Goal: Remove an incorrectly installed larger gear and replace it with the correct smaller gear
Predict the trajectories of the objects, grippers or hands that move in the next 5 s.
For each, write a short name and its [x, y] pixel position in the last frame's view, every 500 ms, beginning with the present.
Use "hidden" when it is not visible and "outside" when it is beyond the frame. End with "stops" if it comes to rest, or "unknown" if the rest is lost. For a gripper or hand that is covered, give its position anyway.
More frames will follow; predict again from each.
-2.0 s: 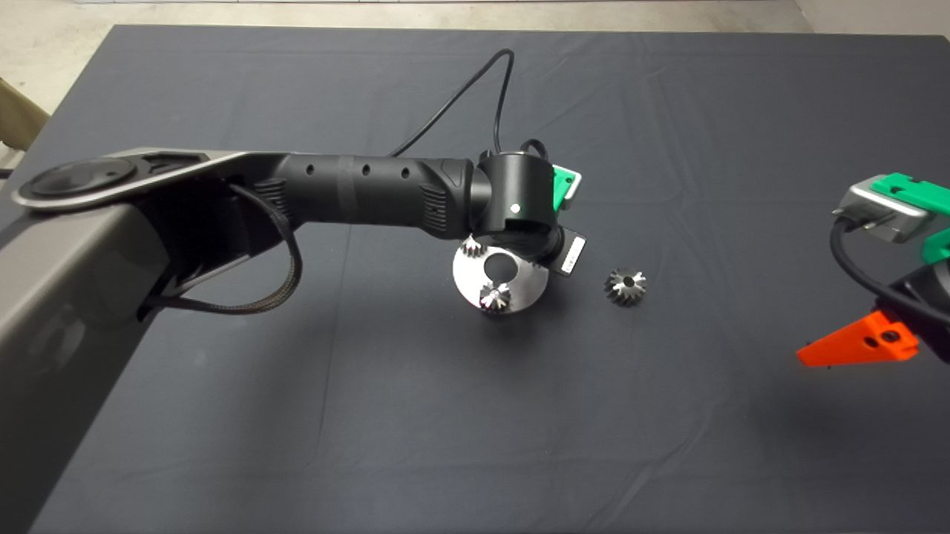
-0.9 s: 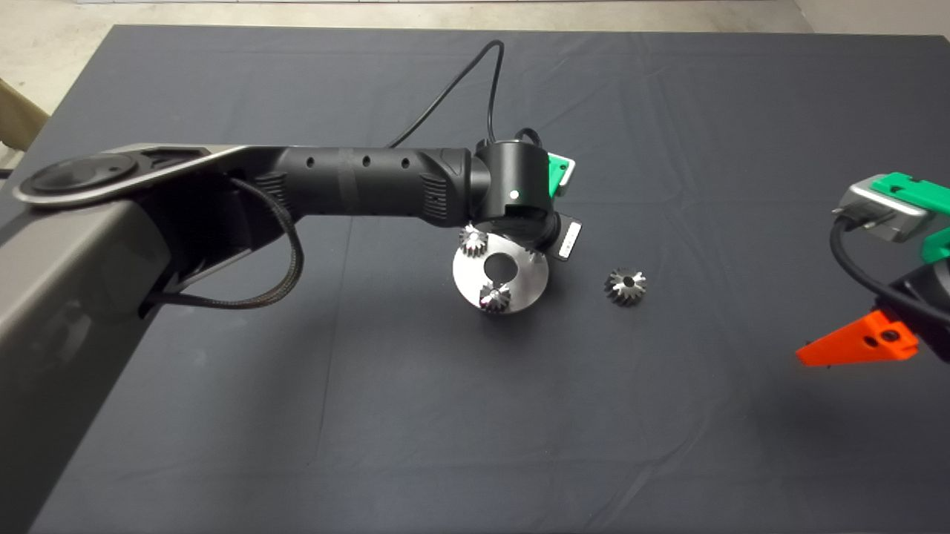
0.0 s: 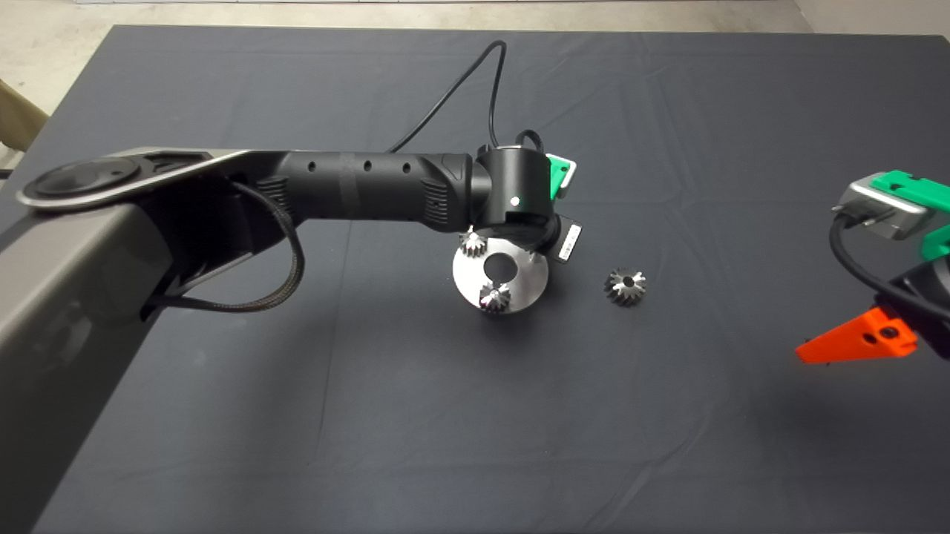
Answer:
large metal ring: hidden hidden hidden hidden hidden hidden hidden hidden [0, 145] [4, 135] [8, 127]

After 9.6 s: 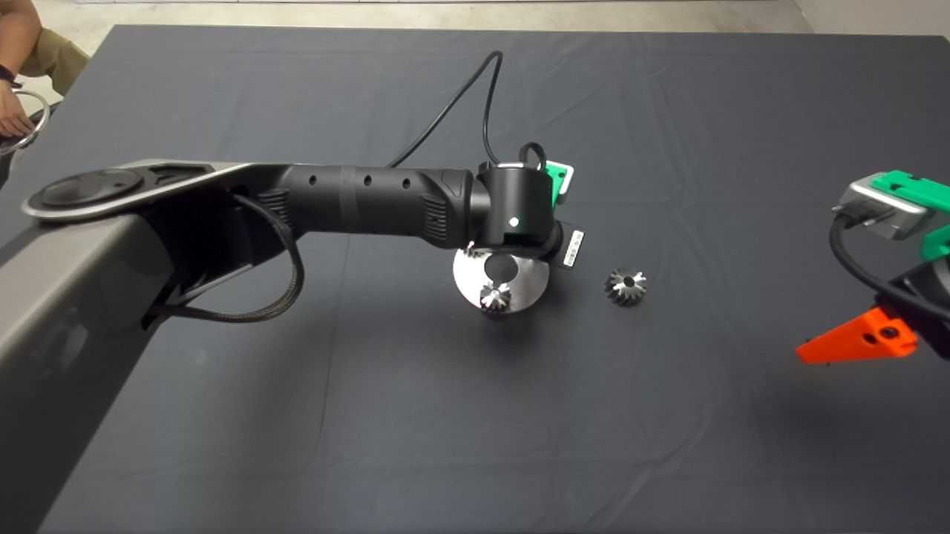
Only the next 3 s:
large metal ring: [15, 122] [7, 129] [0, 135] hidden hidden hidden hidden

